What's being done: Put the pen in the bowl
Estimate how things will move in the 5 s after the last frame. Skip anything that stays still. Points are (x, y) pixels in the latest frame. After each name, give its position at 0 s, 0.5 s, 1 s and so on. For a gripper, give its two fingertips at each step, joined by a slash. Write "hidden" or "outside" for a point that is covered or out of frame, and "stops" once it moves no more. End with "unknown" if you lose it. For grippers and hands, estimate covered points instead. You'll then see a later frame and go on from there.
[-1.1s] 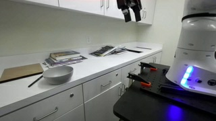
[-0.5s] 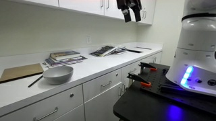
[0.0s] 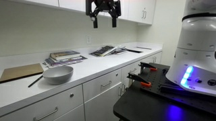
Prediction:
gripper: (113, 28)/(96, 28) (87, 41)/(68, 43) (65, 56)/(45, 57) (50, 63)/(30, 63) (48, 63)/(30, 63) (46, 66)/(28, 66) (39, 74)/(22, 73) (35, 80)/(18, 78) (36, 82)/(20, 81) (36, 83)/(22, 83) (33, 84)/(24, 84)

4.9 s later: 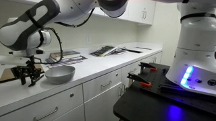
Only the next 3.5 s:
black pen: (36, 81) (34, 80) (30, 76) (29, 70) (34, 65) (44, 67) (53, 68) (61, 70)
gripper: (34, 84)/(24, 84) (30, 84)/(28, 84) (25, 81)/(23, 81) (24, 73)/(22, 73) (29, 70)/(27, 69) (38, 68)/(37, 68) (50, 69)/(49, 69) (57, 72)/(56, 72)

